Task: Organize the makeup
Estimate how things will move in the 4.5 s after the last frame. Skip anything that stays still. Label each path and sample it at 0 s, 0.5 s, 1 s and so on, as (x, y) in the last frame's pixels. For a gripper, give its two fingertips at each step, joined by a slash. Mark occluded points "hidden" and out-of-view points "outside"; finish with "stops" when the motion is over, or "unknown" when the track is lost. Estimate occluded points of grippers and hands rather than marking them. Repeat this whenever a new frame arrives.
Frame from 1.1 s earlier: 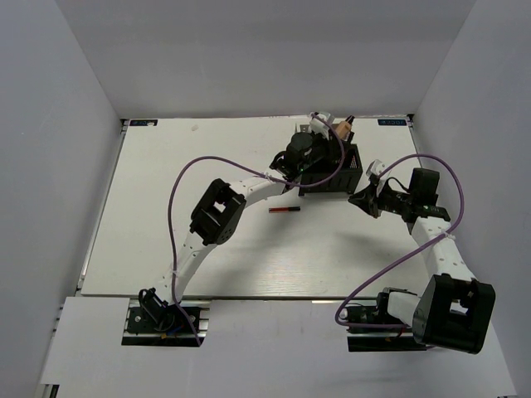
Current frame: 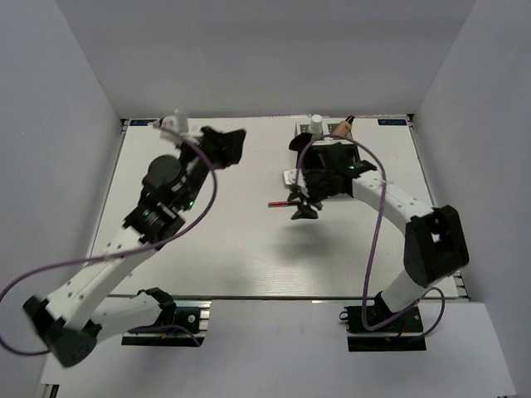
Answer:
red lip gloss tube with black cap: (284, 204) (284, 206) (285, 206) (281, 210) (303, 180) (335, 153) (345, 148) (353, 157) hidden hidden
robot's left gripper: (224, 132)/(245, 130) (184, 219)/(202, 207) (187, 228)/(205, 214) (188, 229)/(206, 215) (190, 229)/(208, 216) (197, 224)/(216, 212) (199, 223)/(219, 211) (202, 223)/(221, 211) (205, 220)/(225, 210) (220, 216)/(242, 210)
robot's right gripper: (291, 218)/(288, 201) (272, 206)/(272, 191) (279, 212)/(279, 201) (280, 215)/(280, 213) (294, 162)/(294, 160) (334, 154)/(335, 153) (343, 146)/(344, 145) (342, 147)/(347, 141) (343, 149)/(357, 137) (352, 164)/(373, 158)

